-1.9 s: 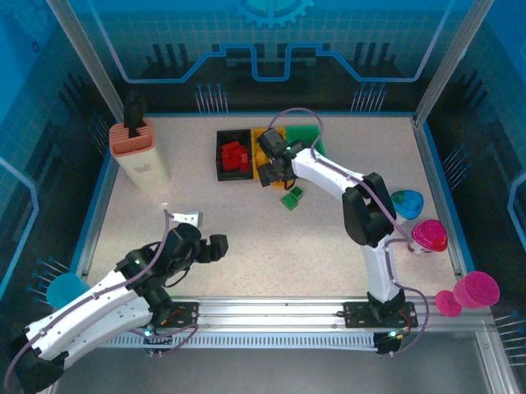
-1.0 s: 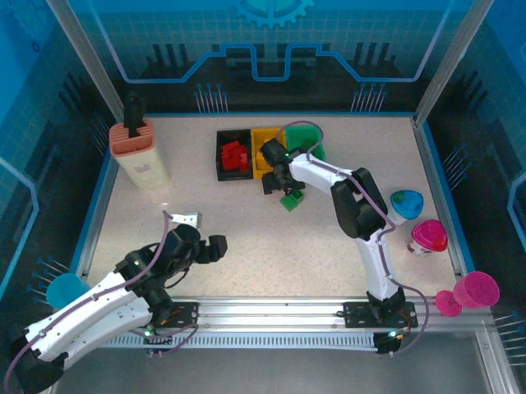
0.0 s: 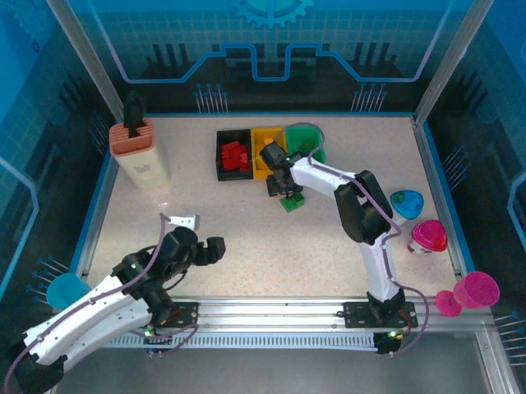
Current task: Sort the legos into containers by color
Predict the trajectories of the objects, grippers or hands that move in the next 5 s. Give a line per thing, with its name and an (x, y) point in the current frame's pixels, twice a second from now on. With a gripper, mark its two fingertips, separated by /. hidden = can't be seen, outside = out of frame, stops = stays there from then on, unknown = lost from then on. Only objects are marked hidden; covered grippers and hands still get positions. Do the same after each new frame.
small green lego brick: (298, 199) (298, 199) (298, 199) (298, 199) (298, 199) (298, 199) hidden hidden (301, 148) stops
robot's left gripper: (196, 243)/(220, 242) (195, 243)/(219, 243) (195, 244)/(219, 243) (209, 246)/(233, 247) (219, 244)/(243, 247) (220, 245)/(244, 249) (220, 245)/(244, 249) (220, 245)/(244, 249) (219, 245)/(243, 249) (232, 236)/(258, 241) (264, 219)/(290, 224)
robot's right gripper: (276, 190)/(292, 187) (263, 151)/(279, 149) (267, 160)/(294, 155) (281, 172)/(305, 169) (286, 192)/(304, 188) (289, 197)/(304, 194) (294, 198)/(301, 197) (304, 145)/(311, 145) (295, 144)/(318, 144) (309, 163)/(335, 165) (323, 186)/(349, 188)

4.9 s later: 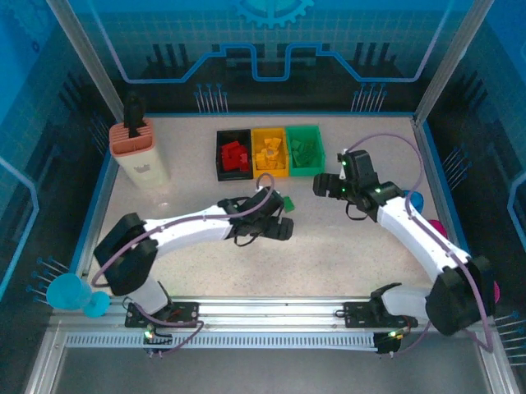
rectangular green lego brick: (288, 204) hidden hidden hidden hidden hidden hidden (310, 147) stops
robot's left gripper: (260, 223)/(286, 229) (272, 207)/(295, 208) (276, 206)/(293, 208) (281, 204)/(290, 205) (298, 170)/(306, 172) (312, 141)/(320, 142) (294, 133)/(313, 134) (290, 136)/(315, 141) (233, 147)/(264, 156) (172, 193)/(205, 197) (156, 219)/(188, 217)
robot's right gripper: (320, 183)/(346, 185) (328, 203)/(353, 206) (330, 206)/(354, 210) (331, 209)/(354, 214) (335, 223)/(358, 228) (336, 233)/(358, 238) (337, 236)/(359, 241) (336, 235)/(361, 240) (342, 205)/(373, 206) (349, 211)/(381, 208) (353, 221)/(385, 219)

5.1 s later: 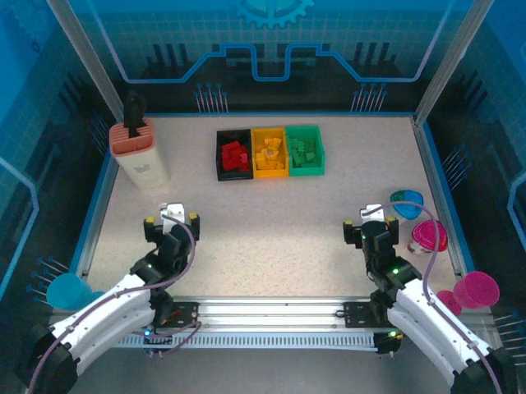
robot's left gripper: (155, 217)/(187, 215) (148, 215)/(180, 208) (141, 210)/(172, 201) (144, 206)/(174, 197) (147, 204)/(176, 195) (154, 201)/(183, 194) (158, 195)/(188, 190) (173, 189)/(202, 190) (166, 175)/(194, 174) (172, 181)/(199, 181) (174, 182)/(201, 183)
robot's right gripper: (353, 221)/(384, 219) (355, 207)/(387, 208) (353, 201)/(384, 201) (353, 193)/(385, 195) (359, 191)/(390, 196) (340, 192)/(369, 188) (337, 193)/(366, 187) (345, 175)/(374, 173) (346, 180)/(374, 179) (340, 183)/(368, 179) (335, 187)/(361, 180)

